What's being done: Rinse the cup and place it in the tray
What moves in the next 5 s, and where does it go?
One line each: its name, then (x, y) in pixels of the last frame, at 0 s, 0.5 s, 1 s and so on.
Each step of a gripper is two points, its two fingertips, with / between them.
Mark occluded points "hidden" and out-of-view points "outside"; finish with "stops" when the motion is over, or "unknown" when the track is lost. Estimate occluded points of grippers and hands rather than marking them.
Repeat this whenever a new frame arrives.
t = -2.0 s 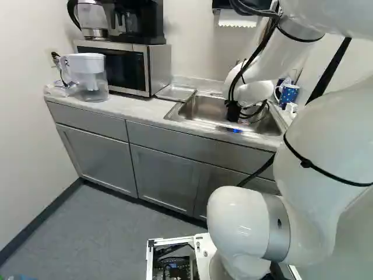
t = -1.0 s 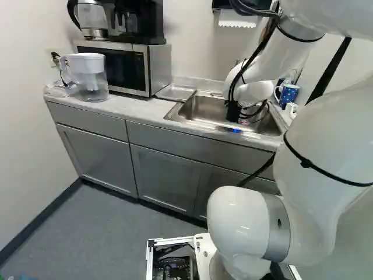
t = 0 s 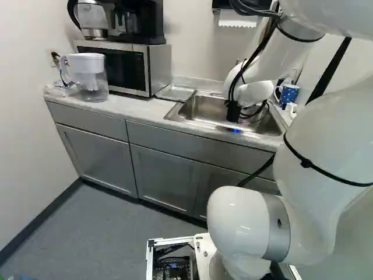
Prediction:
dark blue plastic cup: (234, 110) (234, 110) (233, 110) (229, 109) (220, 106) (213, 99) (212, 92) (213, 88) (213, 87) stops
robot gripper: (227, 103)/(241, 106) (227, 103)/(241, 106) (226, 103)/(240, 106) (222, 103)/(236, 105) (214, 100)/(228, 102) (206, 93)/(220, 95) (205, 86)/(219, 89) (206, 82)/(220, 85) (206, 80)/(221, 83) (206, 78)/(221, 81) (207, 76)/(221, 81)

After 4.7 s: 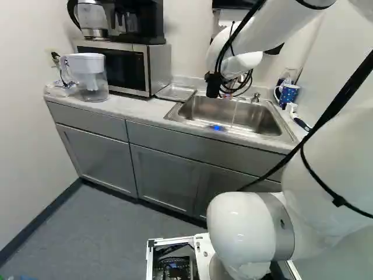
robot gripper: (206, 77)/(221, 80) (207, 75)/(221, 82) (208, 74)/(220, 85) (210, 73)/(219, 86) (212, 73)/(217, 88) (214, 73)/(215, 89) stops

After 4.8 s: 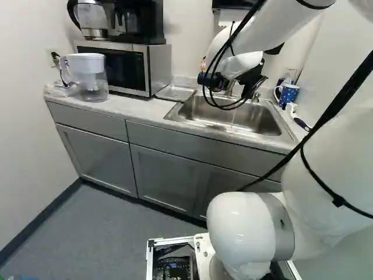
dark blue plastic cup: (211, 80) (210, 81) (210, 82) (211, 83) (211, 84) (212, 85) (213, 85) (213, 84) (209, 80) (201, 75) (191, 73)
robot gripper: (218, 73)/(212, 88) (216, 73)/(214, 89) (213, 73)/(216, 88) (211, 73)/(218, 87) (209, 73)/(219, 85) (208, 74)/(221, 84) (207, 76)/(221, 81) (206, 76)/(221, 79) (202, 72)/(217, 75) (194, 67)/(209, 69) (184, 65)/(199, 67)

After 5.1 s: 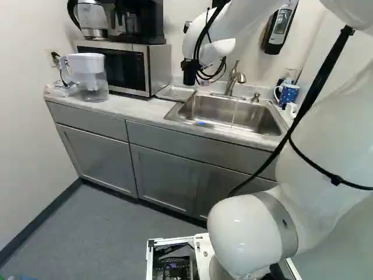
dark blue plastic cup: (189, 72) (180, 71) (173, 72) (171, 77) (169, 82) stops
robot gripper: (182, 64)/(197, 66) (173, 63)/(187, 65) (166, 65)/(180, 67) (164, 71)/(178, 73) (162, 75)/(176, 77) (159, 78)/(178, 80) (157, 77)/(179, 80) (156, 72)/(179, 75) (156, 66)/(179, 69) (160, 60)/(183, 63) (168, 54)/(192, 57)

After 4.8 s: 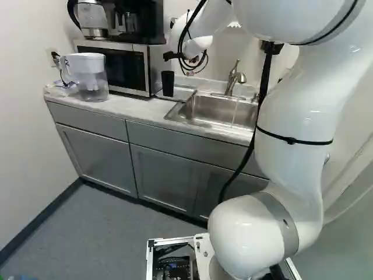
robot gripper: (165, 57)/(188, 60) (174, 50)/(198, 53) (183, 49)/(207, 52) (192, 48)/(216, 51) (200, 47)/(224, 50) (208, 46)/(232, 49) (213, 46)/(237, 49) (215, 48)/(238, 51) stops

